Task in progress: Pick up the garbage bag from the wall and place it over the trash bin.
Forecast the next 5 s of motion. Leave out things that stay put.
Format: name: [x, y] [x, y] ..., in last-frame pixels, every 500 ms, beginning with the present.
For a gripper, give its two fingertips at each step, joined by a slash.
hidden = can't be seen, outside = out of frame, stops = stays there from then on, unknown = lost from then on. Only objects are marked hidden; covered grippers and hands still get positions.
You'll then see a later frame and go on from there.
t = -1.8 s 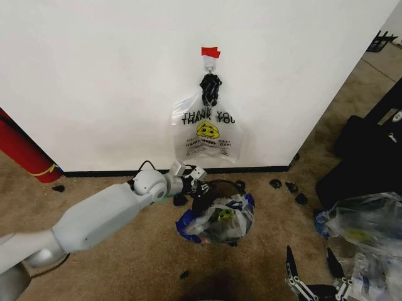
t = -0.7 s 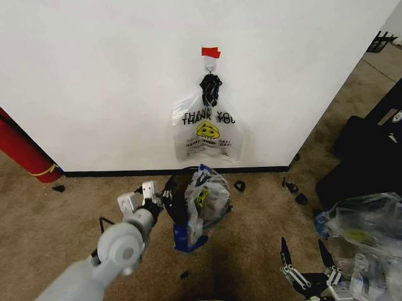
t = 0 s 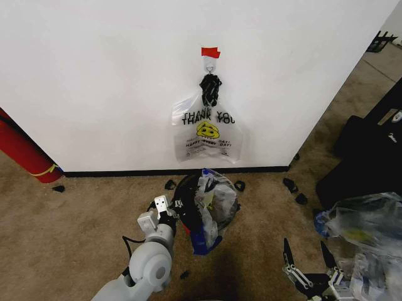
robot's left gripper: [179, 195]/[179, 195] [180, 196]/[180, 196] [179, 200]/[181, 199] [169, 192]/[182, 188] [165, 184]/[190, 188] [176, 179]/[202, 189] [178, 183]/[203, 193] [175, 184]/[200, 193] stops
robot's right gripper: [320, 242]/[288, 241] [320, 241]/[289, 240] [319, 239]/[288, 238] [319, 237]/[289, 235] [311, 212]/[282, 210] [282, 189]/[257, 187] [246, 193]/[224, 189] [243, 205]/[221, 198] [238, 208]/[216, 201] [233, 209]/[219, 204] [225, 207]/[223, 206]

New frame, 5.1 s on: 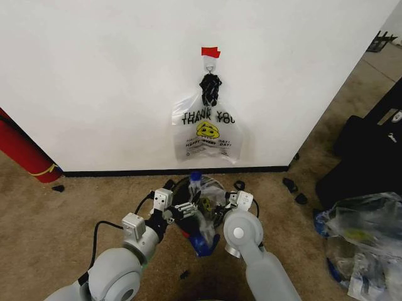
clear plastic bag with yellow smiley: [209, 208] [207, 204] [212, 207] [215, 209] [217, 211] [219, 212] [218, 212] [214, 210] [208, 208] [209, 208] [215, 206]
red and blue trash bin with black rim: [200, 211] [199, 208] [204, 210] [206, 212] [208, 213] [210, 214] [210, 213] [211, 212] [209, 211] [210, 212] [216, 211]
robot's left gripper: [174, 184]/[199, 192] [175, 183]/[200, 191] [185, 183]/[212, 195] [196, 182]/[221, 198] [197, 186]/[219, 197] [202, 191]/[211, 196] [209, 194]/[209, 194] [188, 187]/[189, 187] [169, 193]/[169, 193] [173, 194]/[173, 194] [174, 192]/[178, 193]
robot's right gripper: [224, 207]/[224, 207] [222, 207]/[221, 207] [229, 210]/[229, 210] [232, 213]/[231, 213] [233, 212]/[232, 212] [235, 213]/[235, 213] [236, 213]/[236, 213] [239, 215]/[239, 215] [235, 215]/[235, 215] [237, 214]/[237, 214] [241, 214]/[240, 214]

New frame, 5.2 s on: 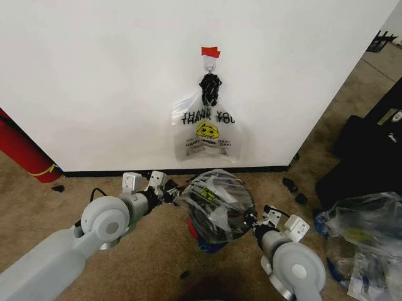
clear plastic bag with yellow smiley: [217, 206] [225, 200] [233, 189] [234, 181] [228, 175] [224, 174] [223, 172] [223, 173] stops
red and blue trash bin with black rim: [219, 210] [226, 206] [231, 196] [230, 188] [223, 181] stops
robot's left gripper: [175, 186]/[183, 187] [163, 178]/[181, 173] [172, 200]/[188, 190] [190, 214]/[203, 206] [200, 208]/[211, 203] [205, 205]/[214, 201] [208, 201]/[211, 200] [208, 202]/[208, 202] [205, 205]/[205, 205] [204, 209]/[204, 209] [201, 208]/[203, 208]
robot's right gripper: [246, 214]/[246, 214] [253, 212]/[253, 212] [263, 200]/[263, 200] [260, 196]/[260, 196] [253, 190]/[253, 190] [247, 190]/[247, 190] [248, 187]/[248, 187] [248, 189]/[248, 189] [248, 192]/[248, 192] stops

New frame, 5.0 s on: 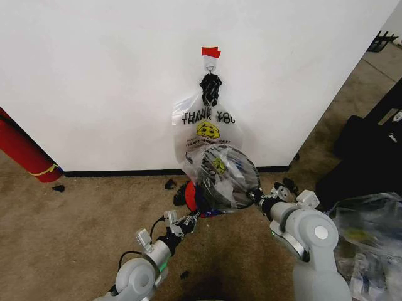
clear plastic bag with yellow smiley: [222, 176] [223, 177] [227, 183] [231, 190] [235, 198] [241, 208] [247, 212] [250, 208] [250, 209] stops
red and blue trash bin with black rim: [222, 182] [224, 182] [229, 187] [235, 193] [239, 198] [241, 204] [242, 206] [243, 201] [243, 202] stops
robot's left gripper: [201, 208]/[203, 208] [193, 210]/[204, 210] [179, 204]/[197, 206] [161, 184]/[175, 182] [161, 177]/[175, 174] [163, 175]/[175, 172] [172, 181]/[183, 180] [179, 187]/[189, 190] [198, 194]/[208, 199] [203, 195]/[207, 197] [204, 196]/[204, 196]
robot's right gripper: [249, 193]/[249, 193] [251, 192]/[251, 192] [258, 192]/[257, 191] [265, 186]/[265, 186] [261, 179]/[260, 179] [260, 180]/[260, 180] [260, 185]/[259, 185] [262, 172]/[262, 173] [264, 177]/[264, 178] stops

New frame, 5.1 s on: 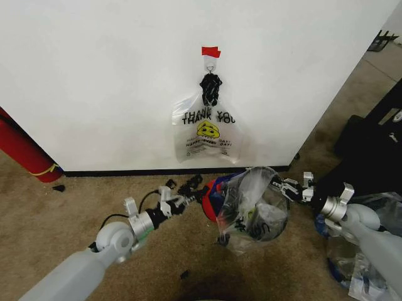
clear plastic bag with yellow smiley: [252, 210] [232, 194] [224, 189] [209, 187] [211, 185] [210, 183] stops
red and blue trash bin with black rim: [246, 203] [235, 193] [226, 189] [212, 187] [213, 185] [213, 183] [212, 183] [212, 183] [212, 183] stops
robot's left gripper: [203, 195]/[203, 195] [177, 179]/[178, 179] [193, 180]/[193, 180] [206, 197]/[206, 197] [211, 198]/[211, 198] [215, 195]/[215, 195] [222, 192]/[222, 192] [219, 193]/[219, 193] [217, 190]/[217, 190] [221, 181]/[221, 181] [219, 171]/[219, 171]
robot's right gripper: [265, 177]/[265, 177] [258, 176]/[258, 176] [253, 180]/[253, 180] [239, 179]/[239, 179] [241, 176]/[241, 176] [242, 173]/[241, 173] [239, 173]/[239, 173] [240, 173]/[239, 173] [242, 175]/[242, 175] stops

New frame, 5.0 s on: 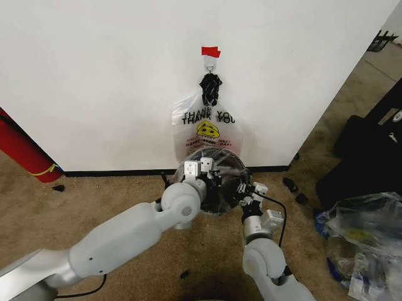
red and blue trash bin with black rim: [213, 180] [211, 181] [212, 180] [212, 179] [210, 180] [210, 179] [210, 178] [207, 179] [205, 180] stops
robot's left gripper: [219, 171]/[219, 171] [215, 174]/[215, 174] [211, 178]/[211, 178] [214, 174]/[214, 174] [219, 163]/[219, 163] [214, 167]/[214, 167] [215, 172]/[215, 172] [222, 176]/[222, 176] [219, 174]/[220, 174] [217, 171]/[217, 171] [218, 186]/[218, 186]
robot's right gripper: [243, 175]/[242, 175] [240, 175]/[240, 175] [240, 174]/[240, 174] [241, 173]/[240, 173] [237, 173]/[236, 173] [237, 173]/[237, 173] [238, 169]/[238, 169] [234, 169]/[234, 169] [232, 168]/[232, 168] stops

